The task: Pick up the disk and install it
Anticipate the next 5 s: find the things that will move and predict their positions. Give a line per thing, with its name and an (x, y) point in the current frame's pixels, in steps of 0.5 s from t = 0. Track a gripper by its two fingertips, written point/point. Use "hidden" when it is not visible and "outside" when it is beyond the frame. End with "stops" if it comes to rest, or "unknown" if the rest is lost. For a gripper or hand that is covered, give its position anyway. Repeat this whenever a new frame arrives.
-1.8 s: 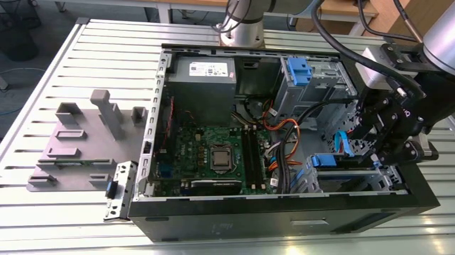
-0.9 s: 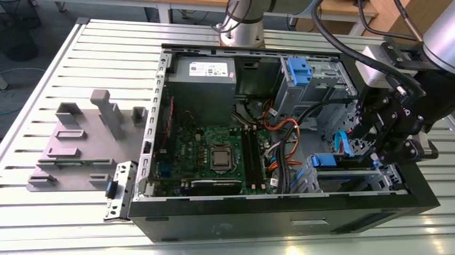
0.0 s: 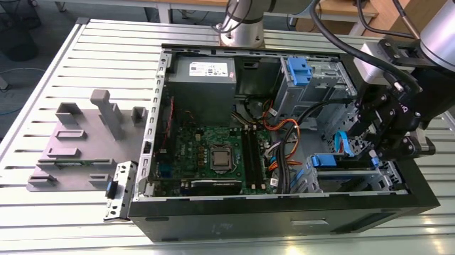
black two-finger gripper: (350, 135)/(359, 159) (349, 132)/(358, 156) (349, 130)/(357, 154) (349, 130)/(358, 154) (350, 130)/(358, 154) (351, 129)/(358, 153) (351, 128)/(359, 152) (352, 128)/(359, 152) (353, 128)/(360, 152) (356, 128)/(364, 152) (359, 128)/(367, 152)

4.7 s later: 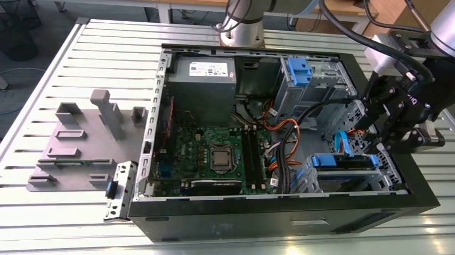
black two-finger gripper: (357, 127)/(365, 152) (360, 128)/(368, 152) (363, 128)/(372, 153) (365, 129)/(375, 153) (367, 129)/(376, 154) (367, 130)/(376, 155) (366, 132)/(375, 156) (366, 133)/(375, 155) (366, 135)/(374, 154) (365, 142)/(370, 151) (365, 144)/(369, 149)

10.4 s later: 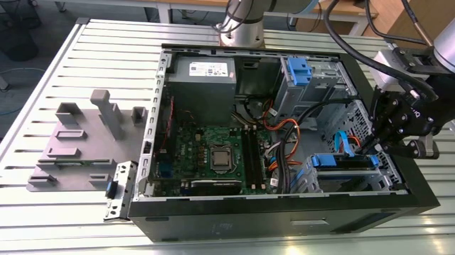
black two-finger gripper: (360, 152)/(362, 154) (362, 155)/(364, 158) (363, 158)/(365, 160) stops

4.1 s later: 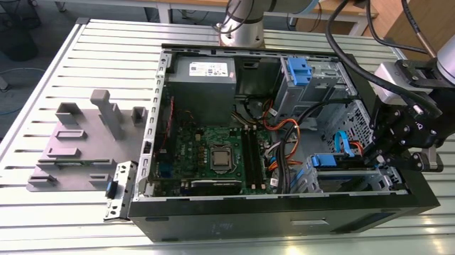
black two-finger gripper: (363, 159)/(366, 165) (363, 158)/(366, 164) (363, 158)/(366, 164) (364, 158)/(367, 163) (364, 158)/(367, 162) (363, 157)/(365, 162) (361, 157)/(364, 161) (359, 156)/(362, 160) (358, 156)/(360, 159) stops

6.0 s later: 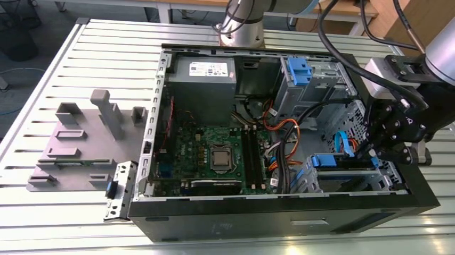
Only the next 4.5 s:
black two-finger gripper: (355, 155)/(358, 159) (355, 155)/(358, 159) (355, 155)/(357, 159) (355, 156)/(357, 160) (354, 157)/(356, 160) (353, 157)/(355, 161) (353, 155)/(356, 162) (353, 152)/(357, 163) (353, 151)/(357, 164) (358, 146)/(362, 160)

